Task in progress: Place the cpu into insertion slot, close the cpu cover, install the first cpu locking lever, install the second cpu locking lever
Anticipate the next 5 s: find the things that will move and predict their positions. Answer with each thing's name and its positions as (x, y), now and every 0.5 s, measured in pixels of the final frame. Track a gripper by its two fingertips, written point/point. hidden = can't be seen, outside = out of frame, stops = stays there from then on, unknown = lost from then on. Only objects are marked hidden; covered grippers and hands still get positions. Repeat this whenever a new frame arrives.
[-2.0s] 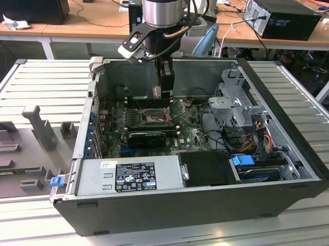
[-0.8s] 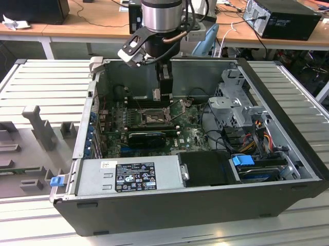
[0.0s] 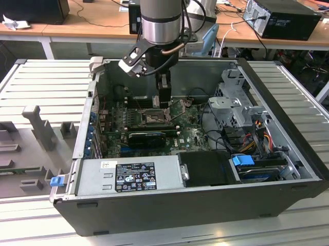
square silver CPU: (160, 102) (160, 105) (160, 107) (160, 108) (159, 110) (157, 112) (156, 113) (155, 114) stops
gripper: (164, 109)/(162, 98) (163, 112)/(162, 101) (163, 114)/(162, 103) (163, 115)/(161, 104) (162, 116)/(160, 106) (159, 120)/(157, 109) (158, 120)/(156, 109) (157, 120)/(156, 110) stops

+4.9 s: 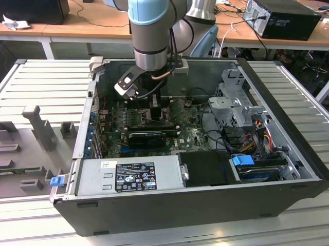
gripper: (156, 122)/(154, 112) (156, 122)/(154, 112) (156, 123)/(155, 113) (156, 123)/(155, 113) (156, 124)/(154, 112) (156, 122)/(155, 111) (156, 118)/(155, 114) (155, 116)/(155, 115) (155, 115)/(155, 115) (157, 114)/(157, 114) (158, 113)/(158, 113)

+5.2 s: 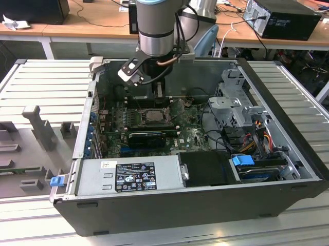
gripper: (159, 110)/(159, 109) (160, 106)/(160, 106) (168, 106)/(168, 105) (170, 103)/(170, 103) (178, 103)/(178, 103) (188, 103)/(188, 103) (190, 105)/(190, 105) (187, 106)/(187, 106) (184, 107)/(184, 106) stops

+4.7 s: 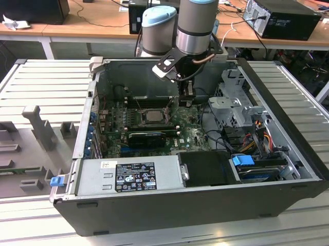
metal CPU socket cover: (172, 109) (171, 108) (170, 108) (170, 108) (169, 108) (168, 108) (167, 108) (166, 108) (155, 115) stops
gripper: (182, 107)/(182, 107) (181, 107)/(181, 107) (180, 107)/(180, 107) (179, 107)/(179, 107) (178, 107)/(178, 107) (176, 107)/(176, 107) (174, 107)/(174, 107) (172, 107)/(172, 107) (171, 108)/(171, 108) (168, 110)/(168, 110) (161, 112)/(161, 111)

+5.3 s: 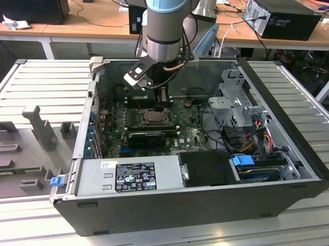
gripper: (159, 112)/(159, 112) (157, 112)/(157, 112) (155, 112)/(155, 112) (155, 111)/(155, 111) (155, 108)/(155, 108) (155, 105)/(155, 104) (156, 101)/(155, 100) (156, 96)/(156, 96) stops

